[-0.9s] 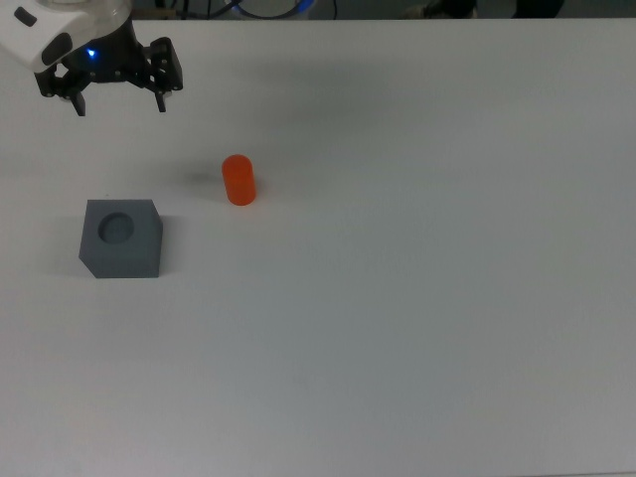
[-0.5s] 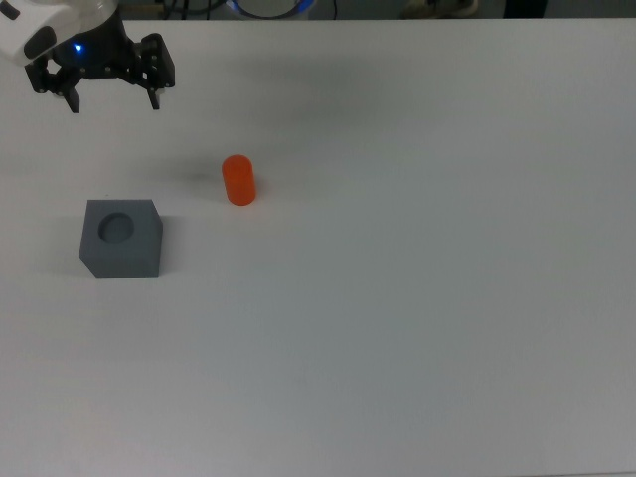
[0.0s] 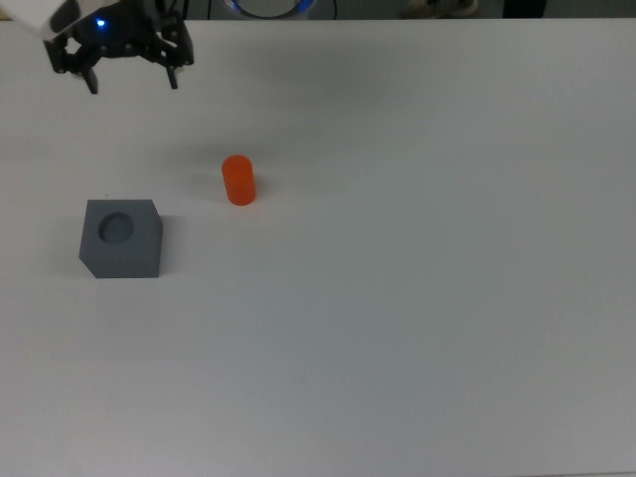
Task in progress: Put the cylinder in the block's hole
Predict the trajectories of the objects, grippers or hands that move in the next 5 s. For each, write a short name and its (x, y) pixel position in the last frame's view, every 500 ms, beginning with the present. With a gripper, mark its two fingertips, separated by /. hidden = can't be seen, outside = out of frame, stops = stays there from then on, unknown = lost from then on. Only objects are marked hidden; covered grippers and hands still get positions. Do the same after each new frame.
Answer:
orange cylinder: (238, 180) (238, 180) (238, 180) (238, 180) (240, 180) (240, 182) (199, 188) (124, 198) (108, 207) (108, 211) (110, 217)
gripper: (98, 88)/(171, 84) (143, 95)/(210, 88) (183, 133)/(244, 123) (208, 160)/(265, 147) (222, 181)/(268, 170) (230, 185)/(260, 178) (190, 192)/(224, 188) (99, 192)/(135, 193) (84, 204)/(120, 206) (85, 207)/(120, 209) (82, 207)/(125, 209)

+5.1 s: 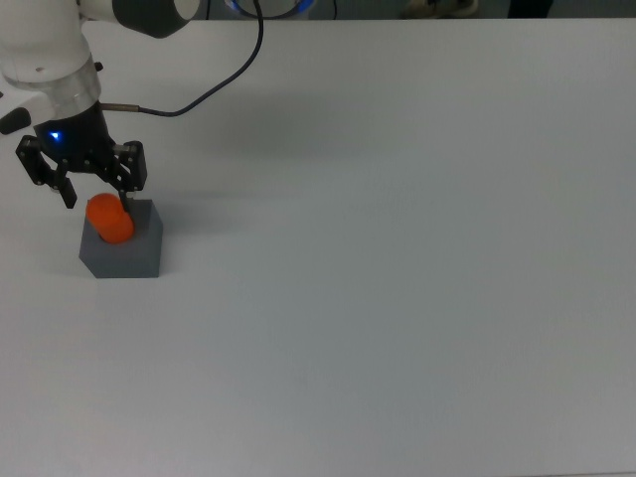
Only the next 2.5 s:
gripper: (76, 205)/(128, 208) (56, 143)/(130, 145) (74, 119)/(149, 119) (121, 125)/(194, 129) (131, 124)/(204, 126) (130, 123)/(204, 126)

